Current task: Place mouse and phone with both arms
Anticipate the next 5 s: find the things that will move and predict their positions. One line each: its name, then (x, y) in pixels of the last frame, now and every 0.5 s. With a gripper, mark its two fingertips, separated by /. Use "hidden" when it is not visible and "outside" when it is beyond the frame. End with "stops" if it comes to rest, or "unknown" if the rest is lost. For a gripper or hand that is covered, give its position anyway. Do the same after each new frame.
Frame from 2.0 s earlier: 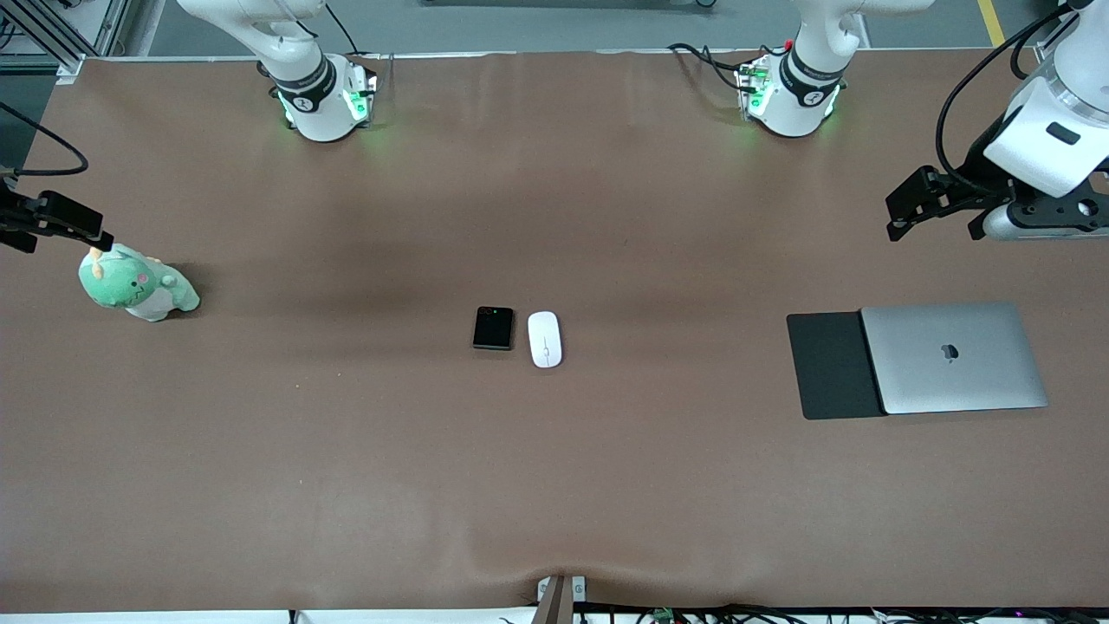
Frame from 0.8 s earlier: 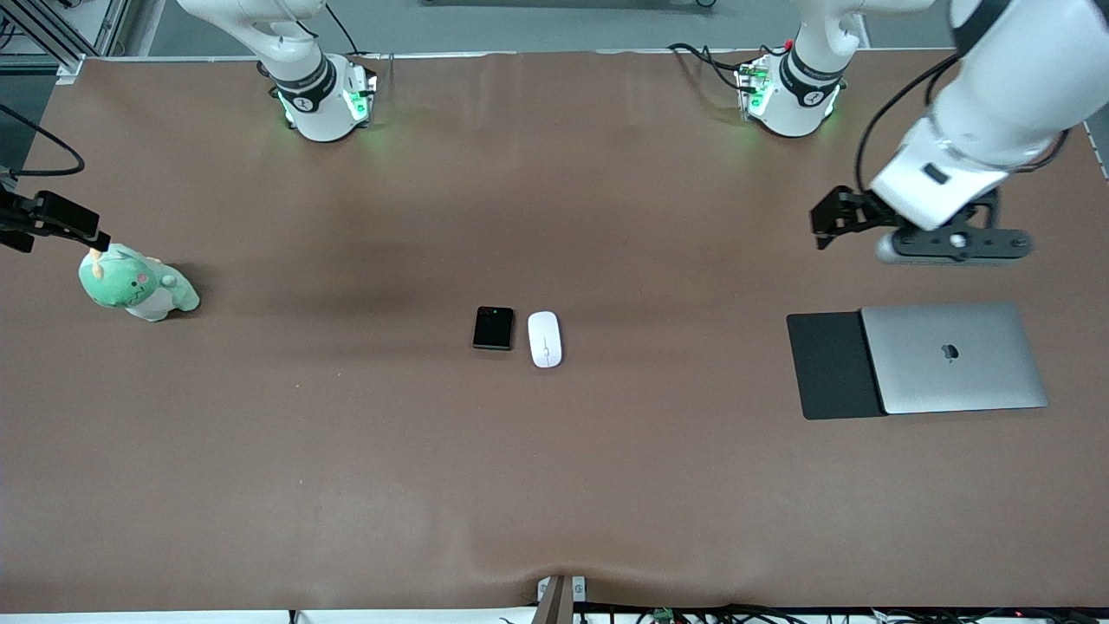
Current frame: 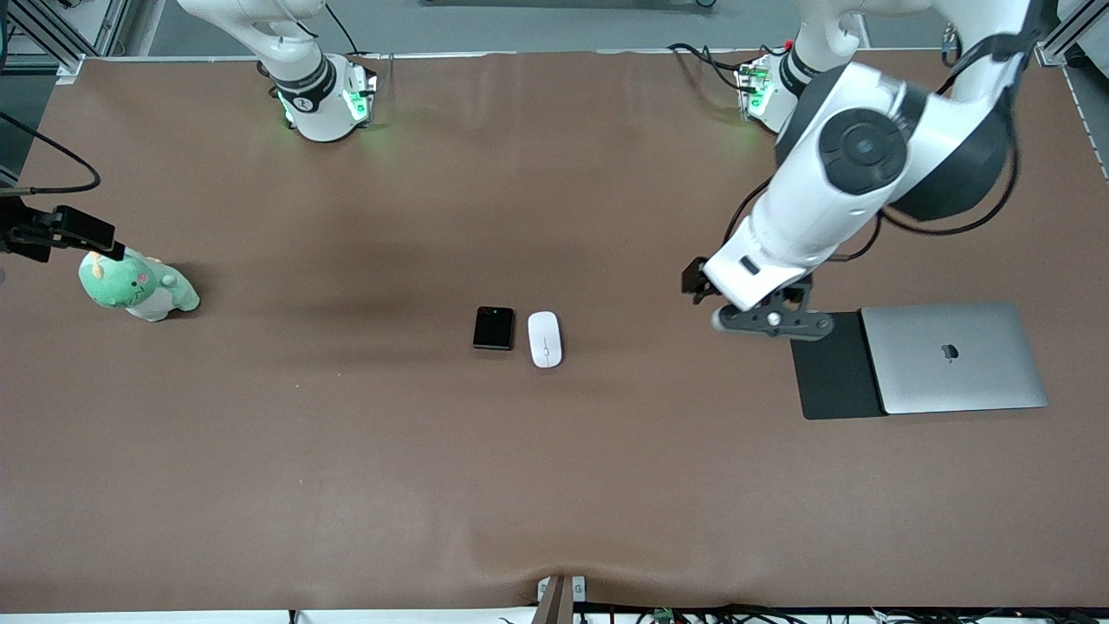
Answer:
robot's left gripper: (698, 298)/(761, 303) (661, 335)/(720, 338) (590, 357)/(644, 359) (559, 366)/(608, 363) (543, 358)/(589, 351) (537, 361)/(581, 352) (528, 362)/(573, 355) (526, 358)/(570, 351) (518, 348)/(561, 341) (526, 349)/(553, 344) (540, 352)/(570, 347)
robot's right gripper: (51, 255)/(120, 254) (50, 255)/(119, 254) (50, 255)/(118, 254) (50, 255)/(118, 254) (52, 257)/(121, 256) (51, 257)/(119, 256) (51, 258)/(120, 256) (70, 263)/(138, 260) (94, 271)/(161, 265) (168, 299)/(228, 288) (242, 325)/(297, 313)

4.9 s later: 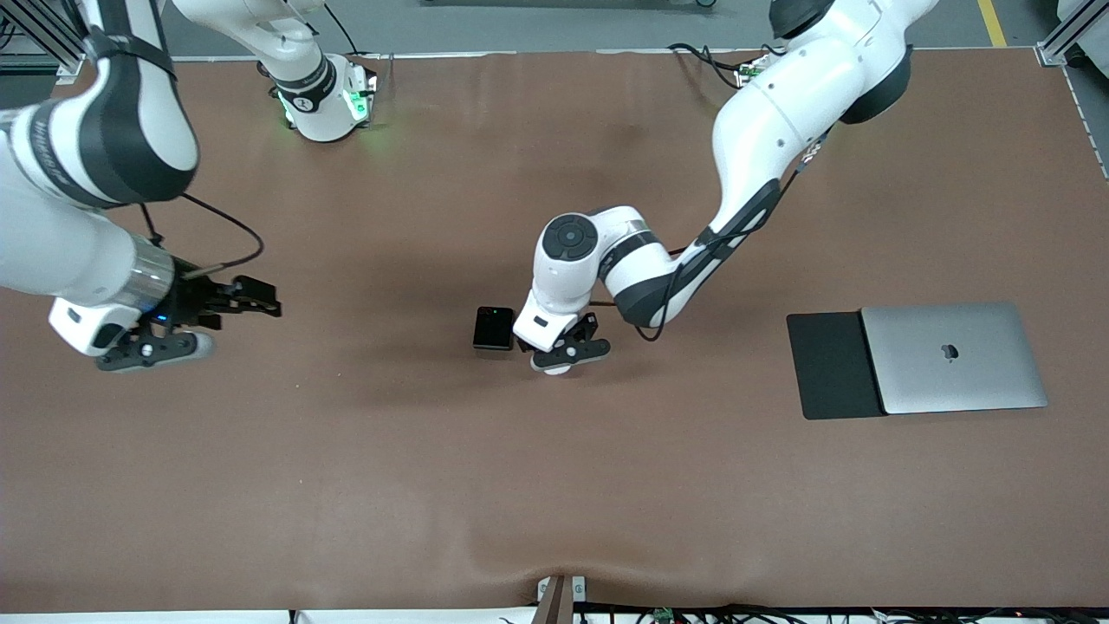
white computer mouse: (551, 347) (607, 341) (672, 340) (762, 344) (824, 350) (832, 363) (832, 371) stops
small black phone: (494, 328) (494, 328) (494, 328) (494, 328) (494, 328) (494, 328) (383, 325) (278, 319) (219, 310) (214, 309) (223, 306)
robot's left gripper: (536, 353)/(565, 347) (582, 339)/(615, 339) (656, 341)/(690, 344) (746, 348)/(777, 351) (814, 354)/(843, 355) (816, 370)/(844, 369) (821, 381)/(849, 379) (813, 384)/(852, 380) (823, 395)/(868, 392) (866, 385)/(917, 385) (922, 331)/(983, 337)
robot's right gripper: (224, 322)/(279, 310) (372, 341)/(424, 335) (459, 345)/(505, 341) (468, 333)/(512, 330) (468, 332)/(512, 332) (478, 335)/(514, 333) (403, 336)/(443, 337) (240, 326)/(283, 327) (197, 314)/(236, 318) (194, 312)/(230, 316) (206, 310)/(241, 311)

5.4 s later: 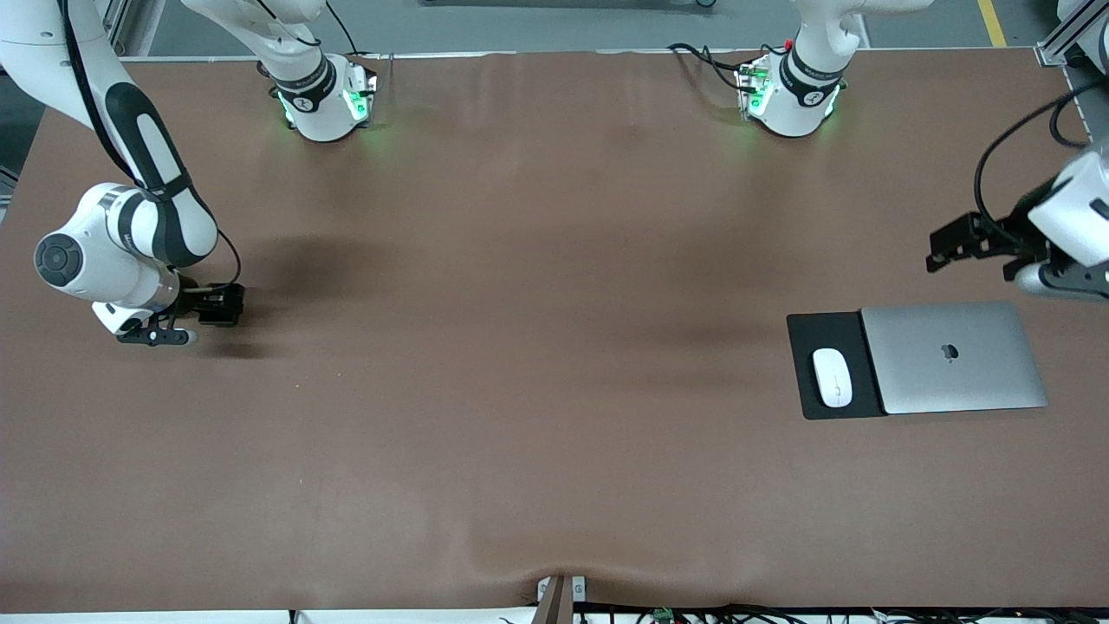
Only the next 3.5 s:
robot's left gripper: (931, 269)/(1002, 277) (901, 235)/(971, 238) (899, 237)/(970, 238) (912, 217)/(988, 219) (896, 200)/(968, 203) (901, 224)/(974, 227) (886, 234)/(960, 234) (883, 225)/(957, 225)
robot's right gripper: (201, 307)/(237, 308) (191, 313)/(235, 313) (121, 329)/(176, 325) (106, 304)/(168, 302) (46, 271)/(118, 268) (59, 285)/(127, 280) stops

